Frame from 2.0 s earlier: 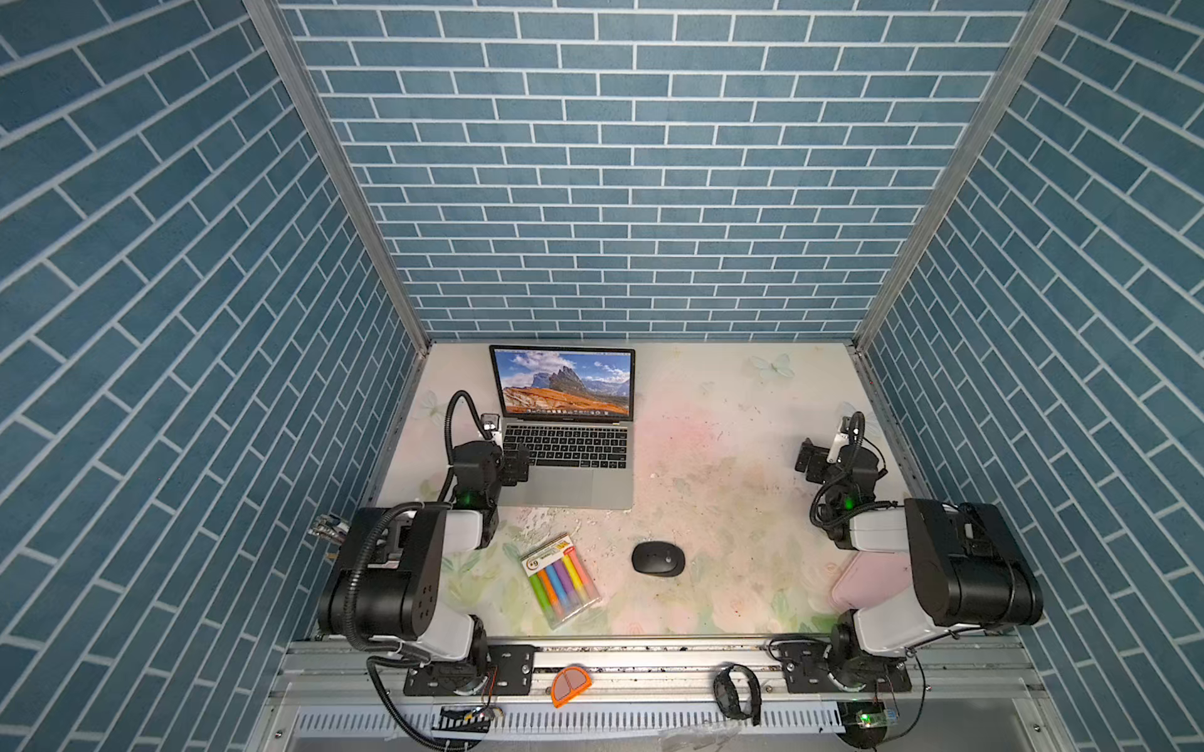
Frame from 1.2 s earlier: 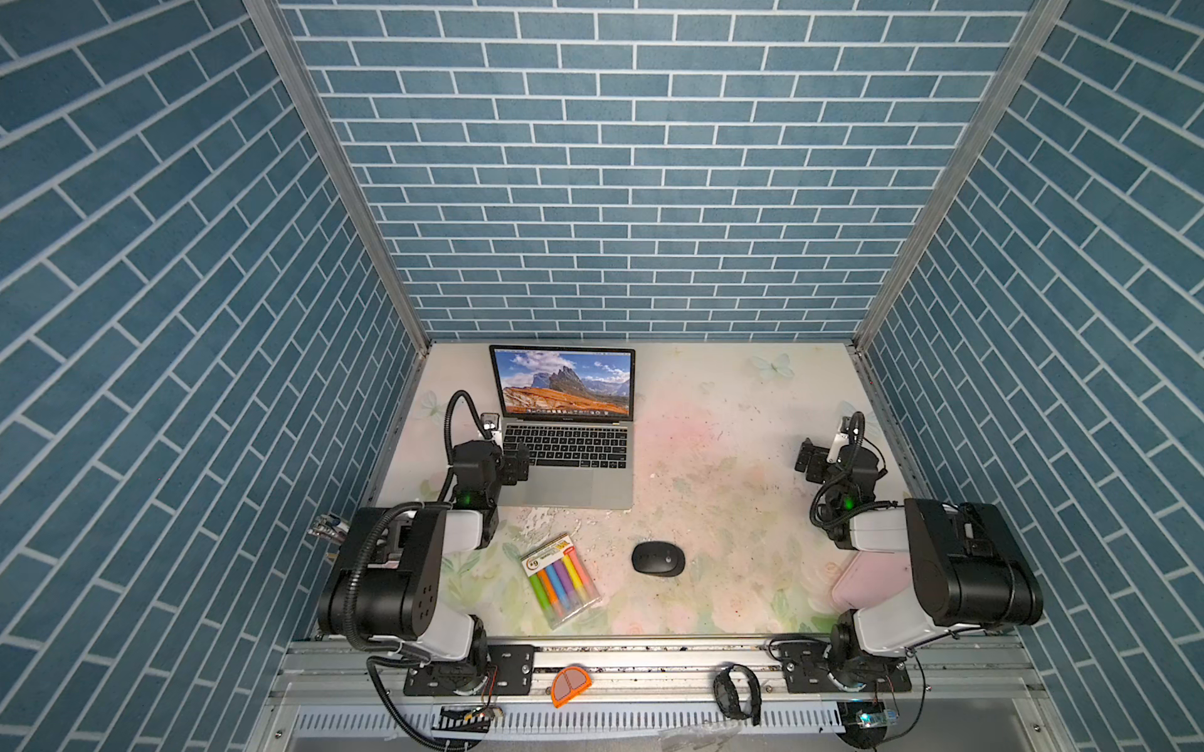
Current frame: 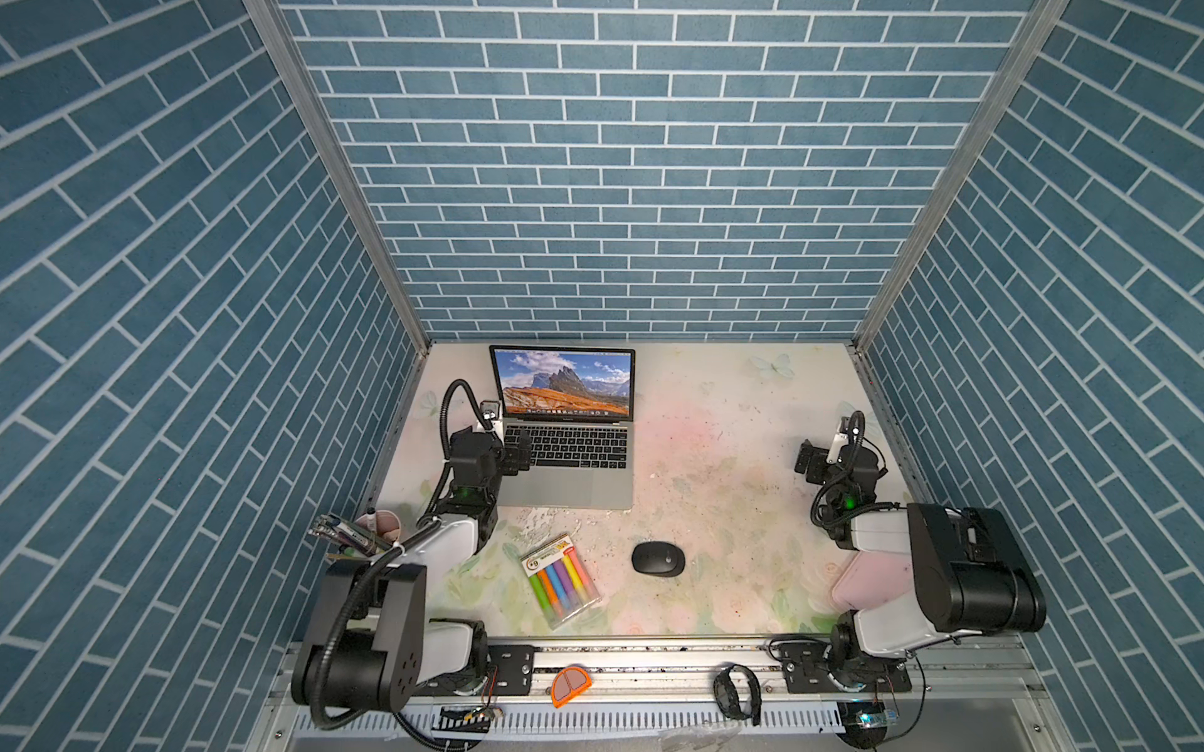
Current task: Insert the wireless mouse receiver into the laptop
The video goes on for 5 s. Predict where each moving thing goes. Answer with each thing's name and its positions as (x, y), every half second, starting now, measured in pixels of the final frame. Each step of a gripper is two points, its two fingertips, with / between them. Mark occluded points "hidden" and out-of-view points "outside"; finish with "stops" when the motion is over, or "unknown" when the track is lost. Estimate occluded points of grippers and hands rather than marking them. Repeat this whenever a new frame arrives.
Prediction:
black wireless mouse: (658, 558) (658, 558) (658, 558) (658, 558) (658, 558) (658, 558) (644, 524) (625, 511) (630, 519) stops
robot's left gripper: (475, 428)/(522, 431) (553, 415)/(594, 437) (641, 500)/(652, 551) (647, 527)/(653, 576) (655, 538)/(663, 576) (660, 544)/(667, 573) (642, 510)/(656, 532) (619, 500)/(636, 516) (628, 514)/(644, 527) stops
robot's right gripper: (807, 442)/(853, 451) (796, 417)/(836, 421) (747, 466)/(778, 464) (747, 491)/(775, 492) (748, 495)/(776, 496) (753, 482)/(782, 481) (738, 482)/(768, 464) (679, 529)/(691, 487) (657, 532)/(660, 491) (644, 533)/(645, 497) (641, 522)/(642, 504)

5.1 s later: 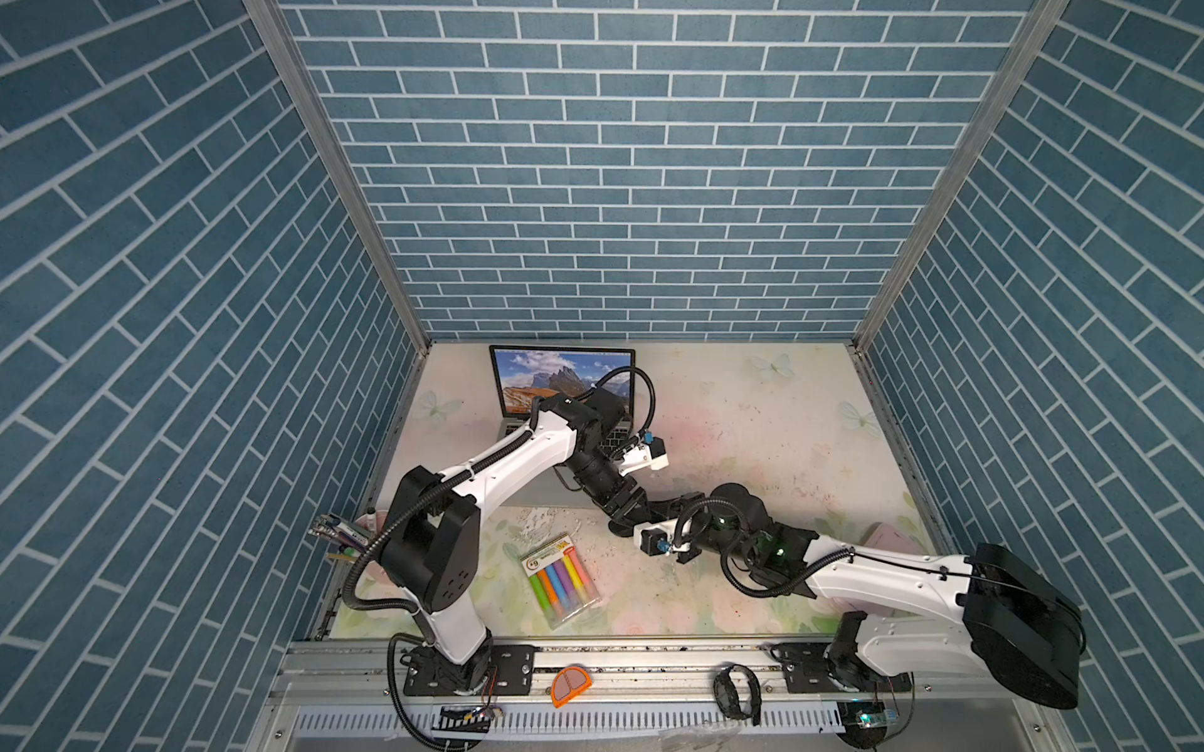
black wireless mouse: (634, 519) (640, 513) (655, 505) (667, 499) (660, 505) (657, 507) (654, 502) (649, 488) (648, 473) (659, 468) (663, 466)
curved black mouse cover: hidden hidden hidden hidden hidden hidden (675, 504) (672, 493) (670, 475) (682, 469) (687, 469)
robot's left gripper: (636, 518)/(650, 530) (623, 483)/(645, 513) (593, 464)/(623, 503) (643, 480)/(655, 529) (658, 495)/(661, 513) (661, 499)/(664, 514) (664, 498)/(666, 508) (642, 476)/(648, 478) (646, 467)/(652, 465) (659, 463)/(663, 460) (658, 463)/(663, 461)
robot's right gripper: (642, 522)/(643, 504) (647, 515)/(650, 498) (672, 506)/(675, 489) (666, 513)/(667, 497) (664, 521)/(665, 505) (665, 524)/(665, 509) (664, 514)/(669, 484) (687, 474)/(708, 458) (678, 469)/(697, 471) (672, 468)/(682, 471) (673, 469)/(685, 473)

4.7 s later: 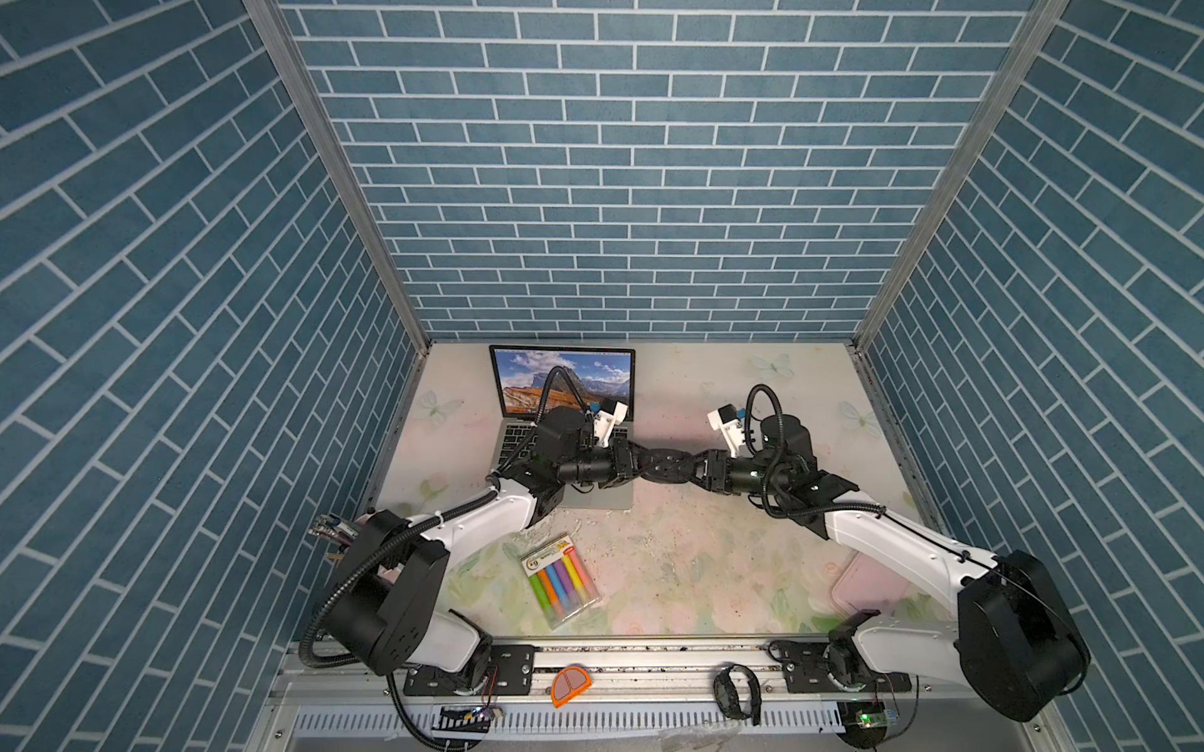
black wireless mouse: (664, 466) (663, 466) (662, 468) (660, 469) (658, 470) (649, 478) (646, 497) (650, 508) (650, 513) stops
curved black mouse cover: (687, 468) (687, 470) (689, 470) (701, 494) (713, 519) (728, 525) stops
small USB receiver: hidden hidden hidden hidden (674, 468) (664, 476) (661, 496) (665, 505) stops
robot's left gripper: (658, 462)/(663, 459) (657, 463)/(662, 460) (657, 464)/(661, 461) (653, 468)/(657, 464) (653, 466)/(657, 463) (643, 474)/(648, 470) (638, 499)/(643, 495) (648, 509)/(654, 506) stops
robot's right gripper: (673, 468)/(681, 470) (674, 470)/(689, 474) (676, 468)/(692, 472) (680, 463)/(694, 469) (679, 463)/(691, 470) (699, 481)/(716, 487) (691, 485)/(706, 490) (671, 493)/(688, 500) (663, 498)/(674, 503) stops

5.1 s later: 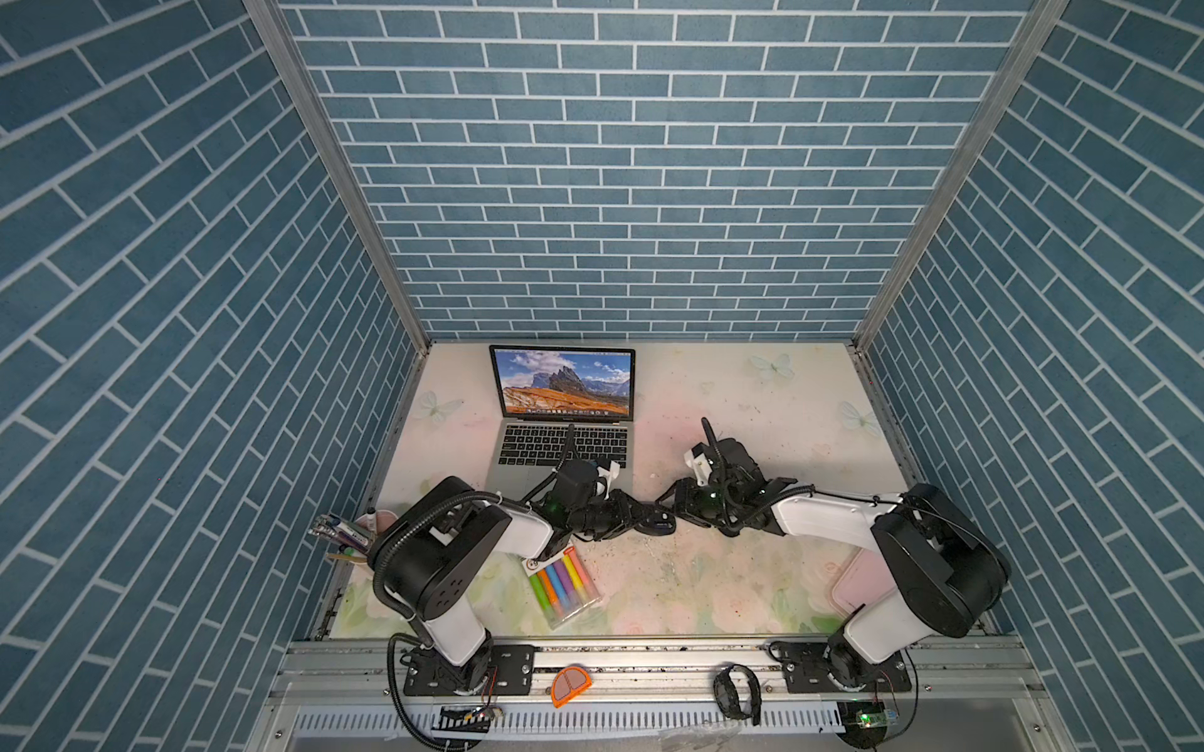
small USB receiver: (660, 511) (660, 510) (660, 506) (666, 504) (688, 510) (698, 513) (698, 513) (700, 519) (707, 530) stops
robot's left gripper: (646, 517)/(652, 514) (646, 518)/(652, 514) (648, 518)/(653, 514) (650, 518)/(655, 514) (644, 530)/(649, 526) (626, 542)/(638, 535) (609, 533)/(628, 529) stops
robot's right gripper: (656, 504)/(670, 511) (656, 506)/(671, 513) (657, 507)/(672, 515) (662, 499)/(677, 506) (682, 500)/(696, 501) (679, 496)/(688, 496) (680, 498)/(685, 497) (697, 513)/(702, 513) (704, 525)/(709, 525) (702, 532)/(717, 533) (715, 536)/(726, 537)

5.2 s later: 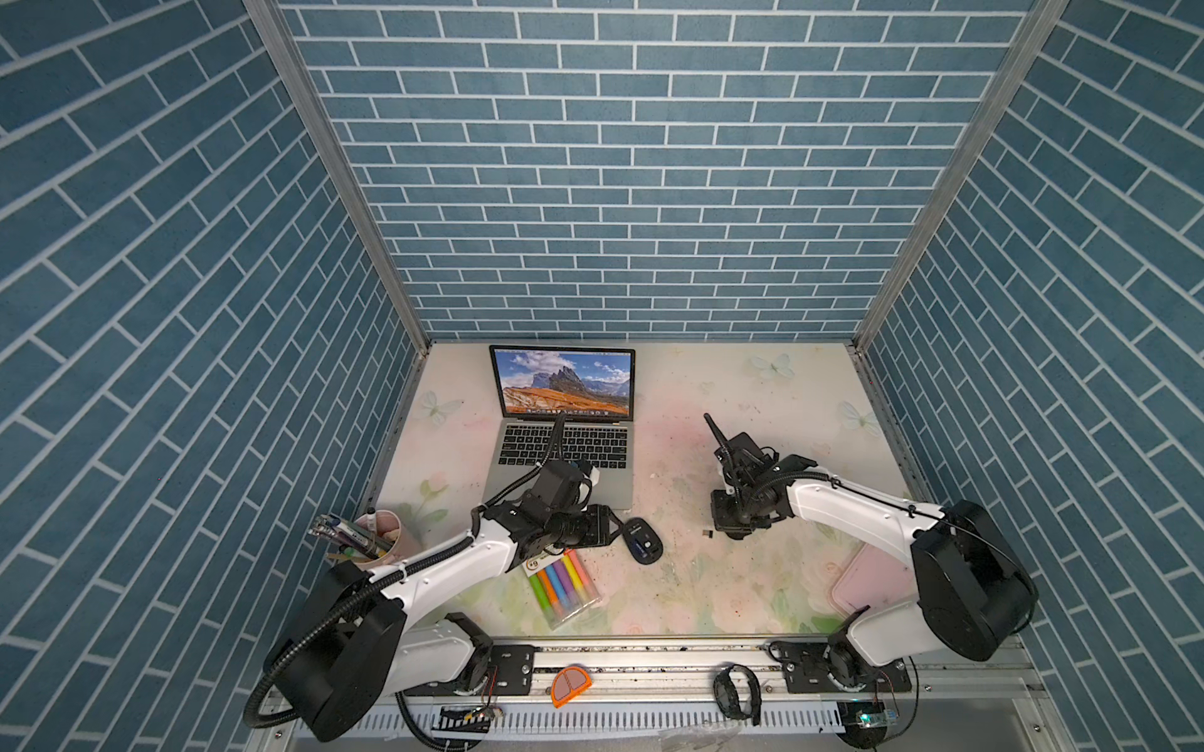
robot's left gripper: (605, 531)/(624, 529) (603, 531)/(622, 529) (603, 532)/(621, 530) (600, 534)/(620, 532) (598, 534)/(618, 533) (598, 535)/(617, 534) (597, 535)/(617, 534) (599, 532)/(618, 532) (571, 516)/(591, 513) (523, 472)/(542, 463) (491, 444)/(507, 434)
robot's right gripper: (717, 523)/(721, 523) (710, 524)/(710, 524) (719, 536)/(719, 536) (706, 529)/(722, 527) (700, 540)/(714, 538) (699, 544)/(712, 542) (700, 544)/(710, 543) (702, 544)/(707, 542) (700, 535)/(704, 532) (686, 508)/(690, 503) (677, 482)/(680, 477)

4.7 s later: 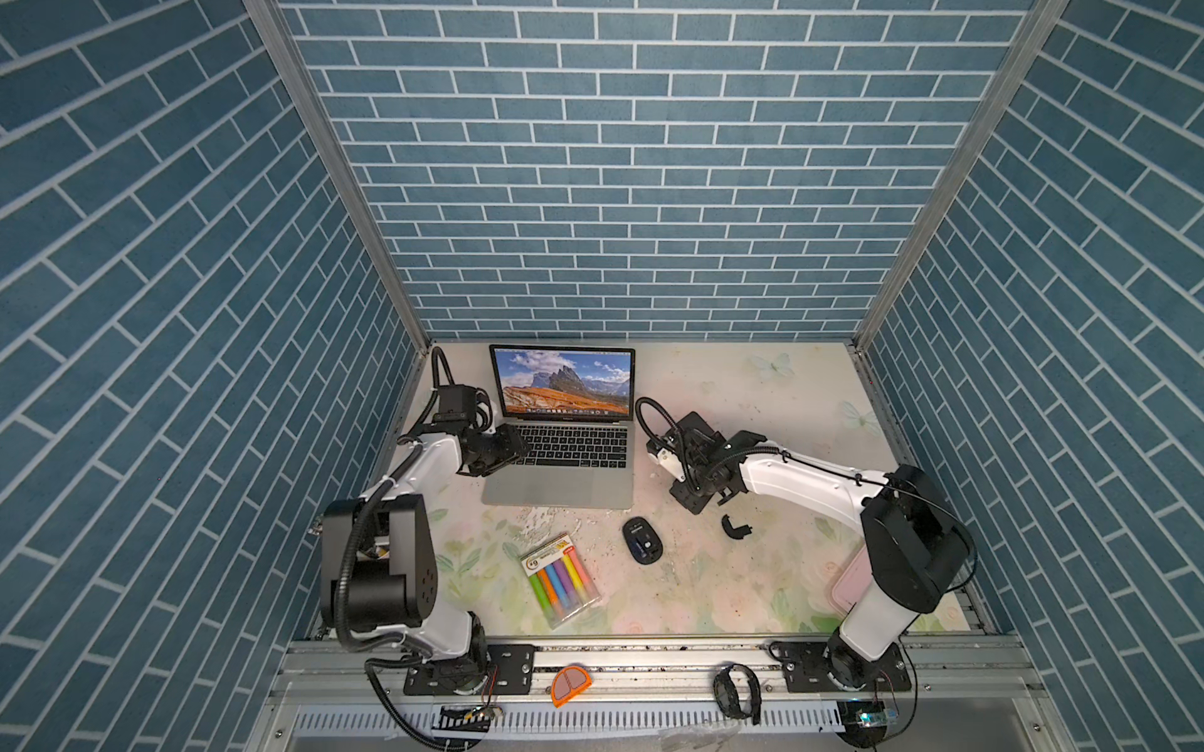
open silver laptop: (561, 429) (561, 429) (561, 429) (573, 423) (591, 417) (596, 419) stops
robot's left gripper: (510, 459)/(529, 448) (480, 438)/(495, 428) (492, 430)/(501, 422) (515, 409)/(524, 402) (539, 398)/(548, 392) (546, 400)/(554, 395) stops
robot's right gripper: (682, 494)/(685, 489) (672, 476)/(675, 471) (671, 468)/(674, 463) (677, 463)/(681, 459) (667, 456)/(670, 451) (669, 460)/(672, 455) stops

